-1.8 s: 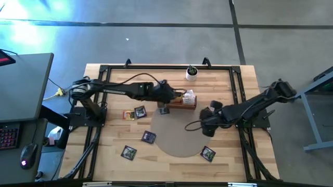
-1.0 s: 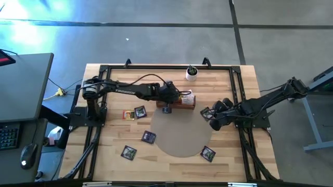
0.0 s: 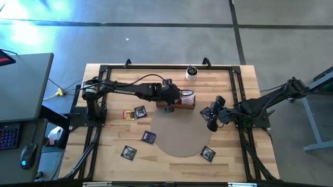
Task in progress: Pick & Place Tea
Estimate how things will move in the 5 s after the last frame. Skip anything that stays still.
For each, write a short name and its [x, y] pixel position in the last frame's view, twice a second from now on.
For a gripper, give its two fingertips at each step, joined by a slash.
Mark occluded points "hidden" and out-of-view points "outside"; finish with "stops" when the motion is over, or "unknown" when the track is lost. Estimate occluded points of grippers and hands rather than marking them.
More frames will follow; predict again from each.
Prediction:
robot's left gripper: [175, 93]/[176, 98] [171, 95]/[173, 100] [169, 95]/[171, 100] [170, 98]/[170, 98] [170, 95]/[170, 95] [170, 94]/[170, 94] [170, 88]/[170, 91] [171, 92]/[172, 97] [158, 86]/[160, 91] [142, 83]/[145, 88] [137, 100]/[139, 104]
robot's right gripper: [202, 112]/[203, 112] [202, 112]/[202, 112] [202, 112]/[202, 112] [202, 112]/[202, 111] [202, 112]/[202, 111] [202, 112]/[202, 111] [202, 112]/[202, 111] [202, 112]/[202, 111] [200, 111]/[200, 111] [185, 112]/[185, 112] [171, 110]/[171, 110]

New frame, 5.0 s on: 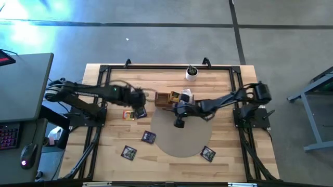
robot's left gripper: [137, 100]/[139, 104] [134, 111]/[136, 115] [132, 121]/[134, 125] [131, 114]/[133, 119] [131, 109]/[131, 114] [130, 109]/[130, 114] [131, 104]/[130, 108] [135, 108]/[134, 112] [134, 109]/[133, 113] [133, 110]/[133, 113] [130, 111]/[130, 112]
robot's right gripper: [171, 110]/[171, 110] [174, 95]/[174, 95] stops

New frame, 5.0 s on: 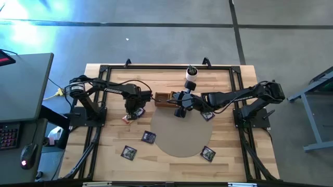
yellow tea packet with red edge: [129, 118] [135, 124] [150, 117] [175, 105] [174, 106] [174, 109] [173, 111] [173, 112] [172, 112] [172, 113] [179, 113]
round grey mat: [182, 130] [182, 130] [182, 130] [182, 130] [182, 130] [182, 130] [182, 130] [182, 130] [182, 130] [182, 130] [189, 129]
black tea packet: [207, 114] [207, 114] [207, 114] hidden hidden hidden hidden hidden hidden [207, 114] [214, 112]
robot's left gripper: [130, 111]/[130, 112] [137, 116]/[137, 116] [151, 108]/[151, 108] [171, 92]/[171, 92] [172, 95]/[172, 96] [172, 99]/[173, 104] [171, 101]/[172, 106] [171, 103]/[171, 105] [171, 108]/[172, 112] [159, 111]/[160, 115] [164, 112]/[165, 116]
robot's right gripper: [174, 95]/[174, 95] [174, 95]/[174, 95] [187, 96]/[187, 96] [202, 100]/[202, 99] [201, 101]/[201, 101] [201, 101]/[201, 100] [201, 101]/[201, 101] [200, 101]/[200, 101] [199, 102]/[199, 102] [184, 111]/[184, 111] [183, 113]/[183, 113]

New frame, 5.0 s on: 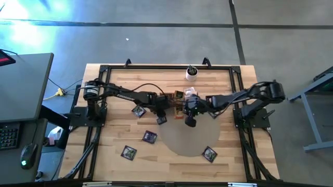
yellow tea packet with red edge: [179, 113] [181, 114] [175, 114] [174, 113] [175, 113] [175, 113] [175, 113] [175, 113] [174, 112] stops
yellow tea packet: [179, 96] [180, 97] [176, 96] [175, 96] [175, 96] [175, 96] [175, 96] [175, 96] [174, 94] stops
wooden organizer box: [178, 100] [180, 100] [176, 99] [175, 99] [175, 99] [175, 99] [175, 99] [175, 99] [174, 98] stops
round grey mat: [189, 129] [191, 129] [184, 130] [183, 130] [185, 129] [185, 129] [185, 129] [185, 129] [183, 129] stops
dark purple tea packet: [150, 137] [150, 137] [145, 137] stops
black tea packet: [214, 112] [215, 111] [210, 114] hidden hidden hidden [210, 112] [210, 112] [208, 112] stops
robot's left gripper: [164, 112]/[165, 116] [163, 113]/[164, 117] [163, 116]/[164, 120] [164, 114]/[165, 118] [165, 117]/[167, 120] [157, 109]/[158, 112] [156, 112]/[157, 115] [166, 115]/[168, 118] stops
robot's right gripper: [183, 113]/[183, 113] [186, 115]/[186, 115] [187, 122]/[187, 122] [183, 121]/[183, 121] [183, 116]/[183, 116] [185, 117]/[185, 117] [184, 113]/[184, 113] [185, 113]/[185, 113] [184, 113]/[184, 113] [180, 113]/[180, 113] [179, 114]/[179, 114]

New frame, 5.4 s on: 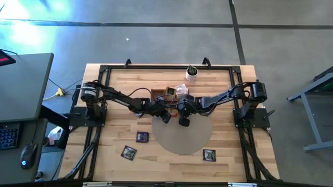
robot's left gripper: [168, 113]/[169, 115] [170, 114]/[170, 114] [172, 114]/[172, 114] [168, 99]/[168, 99] [170, 109]/[170, 109] [168, 114]/[169, 117] [167, 115]/[169, 119] [168, 113]/[169, 117] [169, 113]/[171, 117] stops

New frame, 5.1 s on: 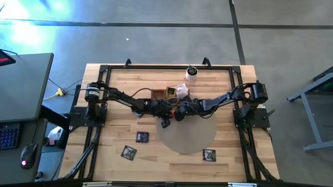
yellow tea packet with red edge: [174, 110] [174, 110] [174, 111] [173, 111] [171, 104] [170, 96] [169, 94] [169, 94] [170, 94] hidden hidden
robot's left gripper: [171, 114]/[172, 117] [172, 113]/[173, 117] [172, 113]/[173, 117] [168, 114]/[169, 118] [164, 114]/[165, 118] [150, 105]/[152, 110] [146, 100]/[149, 104] [146, 99]/[148, 104] [145, 99]/[148, 104] [128, 93]/[132, 97] [120, 99]/[124, 102]
robot's right gripper: [178, 111]/[181, 110] [178, 113]/[180, 112] [178, 113]/[178, 113] [178, 110]/[178, 110] [172, 99]/[172, 99] [172, 93]/[172, 93] [170, 92]/[170, 92] [172, 94]/[172, 92] [170, 91]/[171, 87] [174, 103]/[175, 99] [196, 116]/[198, 113]

